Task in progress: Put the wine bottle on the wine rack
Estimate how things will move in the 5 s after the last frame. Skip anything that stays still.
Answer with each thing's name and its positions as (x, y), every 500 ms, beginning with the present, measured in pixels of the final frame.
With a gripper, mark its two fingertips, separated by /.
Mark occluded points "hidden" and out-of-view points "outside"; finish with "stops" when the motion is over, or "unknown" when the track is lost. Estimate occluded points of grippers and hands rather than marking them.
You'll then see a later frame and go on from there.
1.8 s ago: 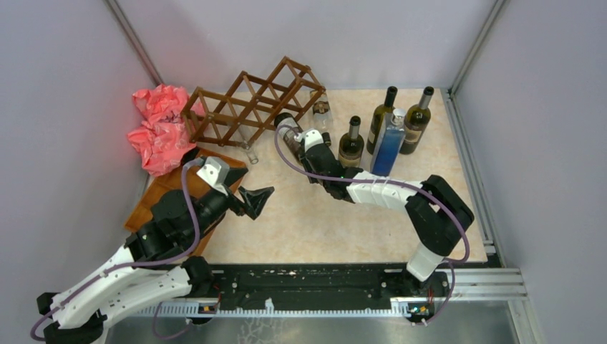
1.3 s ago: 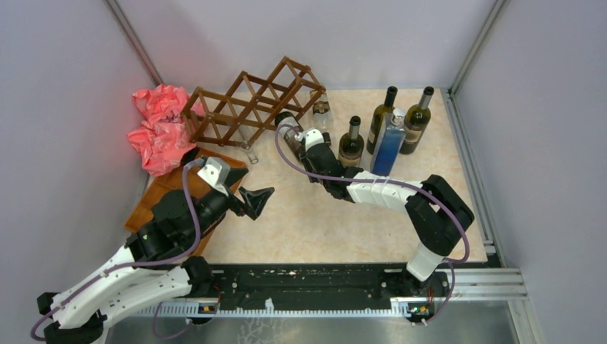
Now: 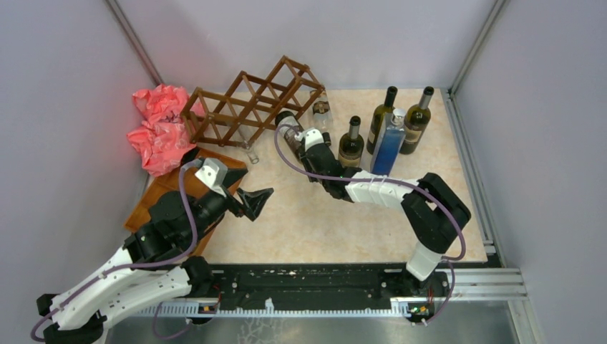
robot's right gripper: (310, 166)/(316, 163) (308, 167)/(314, 164) (306, 167)/(313, 164) (305, 166)/(312, 162) (305, 162)/(311, 159) (303, 161)/(309, 158) (303, 159)/(309, 155) (302, 157)/(308, 154) stops

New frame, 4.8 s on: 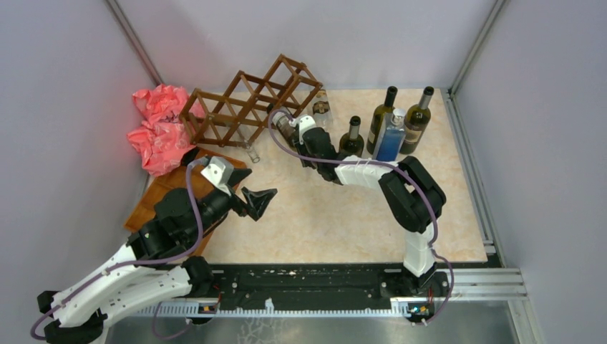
dark wine bottle with pale label: (289, 132) (288, 131) (286, 130) (284, 126) (282, 122) (280, 119) (278, 116) stops
robot's right gripper: (300, 153)/(307, 150) (299, 153)/(305, 150) (297, 152)/(303, 149) (295, 150)/(301, 146) (289, 145)/(296, 142) (288, 141)/(294, 139) (285, 138)/(291, 135) (278, 125)/(292, 119) (277, 129)/(292, 121) (278, 143)/(290, 130) (283, 160)/(290, 144)

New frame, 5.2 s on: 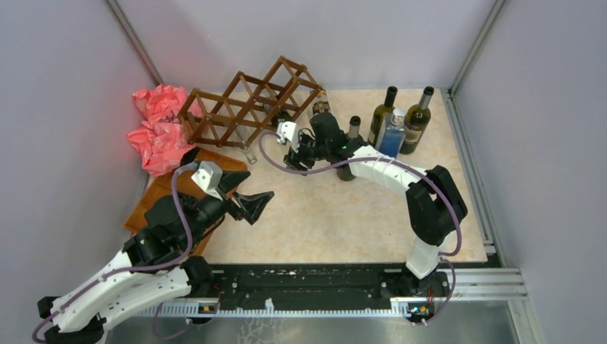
robot's left gripper: (251, 173)/(273, 191) (251, 175)/(273, 193) (250, 174)/(272, 193) (248, 174)/(271, 192) (248, 173)/(271, 192) (251, 173)/(273, 192) (273, 129)/(292, 138) (319, 104)/(340, 106) (324, 99)/(347, 103) (271, 127)/(296, 145) (261, 134)/(285, 147)
robot's right gripper: (286, 168)/(291, 151) (293, 172)/(295, 157) (298, 168)/(299, 164) (297, 160)/(297, 156) (298, 153)/(299, 150) (295, 154)/(296, 151) (303, 176)/(302, 168) (317, 192)/(315, 183) (323, 187)/(321, 178) (340, 193)/(338, 180) (363, 184)/(365, 168)

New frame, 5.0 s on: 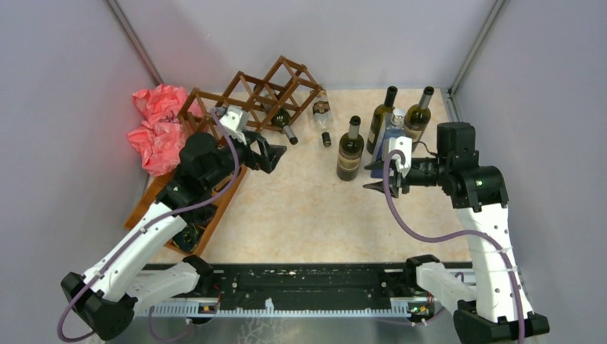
green wine bottle with brown label: (350, 153) (350, 153) (350, 153) (350, 153) (350, 153) (350, 153) (350, 153) (350, 153) (350, 153) (346, 163) (343, 193)
robot's left gripper: (261, 134)/(285, 146) (259, 142)/(283, 159) (261, 142)/(283, 160) (260, 141)/(282, 160) (259, 141)/(282, 160) (259, 141)/(282, 160) (259, 141)/(281, 160) (259, 141)/(282, 161) (259, 141)/(282, 161) (259, 141)/(282, 161) (266, 147)/(286, 168)
robot's right gripper: (363, 184)/(364, 169) (363, 180)/(367, 158) (364, 168)/(371, 143) (363, 162)/(371, 137) (364, 157)/(374, 133) (366, 149)/(378, 126) (354, 137)/(367, 115) (344, 132)/(359, 113) (342, 130)/(353, 117) (341, 134)/(346, 128) (348, 159)/(352, 154)

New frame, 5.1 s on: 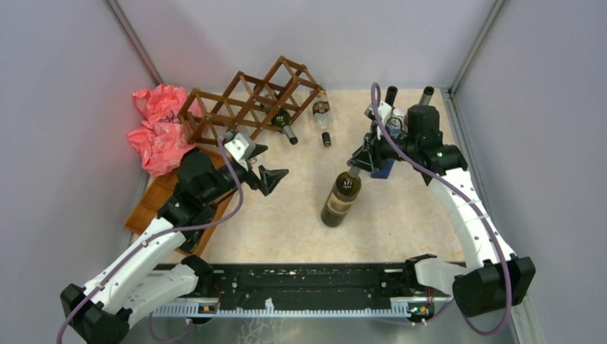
green wine bottle with brown label: (342, 197) (343, 204) (343, 212) stops
robot's left gripper: (267, 147)/(287, 169) (278, 153)/(294, 178) (293, 172)/(302, 197) (307, 208)/(312, 239) (311, 217)/(317, 247) (321, 221)/(327, 251) (328, 217)/(338, 243) (329, 216)/(342, 240) (331, 215)/(344, 240) (337, 215)/(351, 238) (335, 217)/(346, 237)
robot's right gripper: (348, 161)/(352, 156) (349, 172)/(352, 166) (351, 177)/(353, 171) (351, 178)/(353, 172) stops

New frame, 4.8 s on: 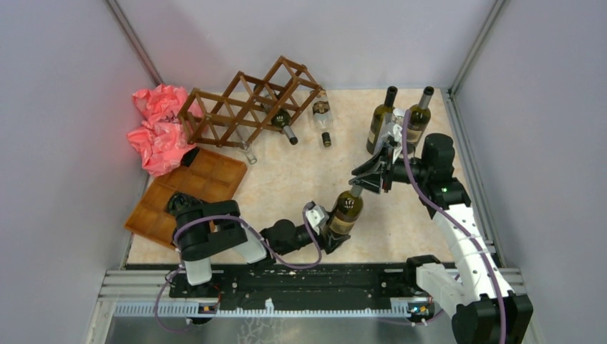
green wine bottle with brown label: (343, 214) (342, 223) (340, 231) (337, 235) stops
robot's left gripper: (339, 216)/(350, 236) (326, 221)/(334, 243) (318, 225)/(323, 249) (312, 227)/(315, 251) stops
robot's right gripper: (349, 179)/(351, 173) (355, 199)/(359, 184) (366, 219)/(371, 193) (372, 226)/(376, 199) (371, 238)/(373, 211) (369, 245)/(367, 215) (367, 245)/(364, 216) (360, 243)/(357, 219) (355, 239)/(354, 227) (352, 242)/(350, 226) (352, 237)/(351, 230)

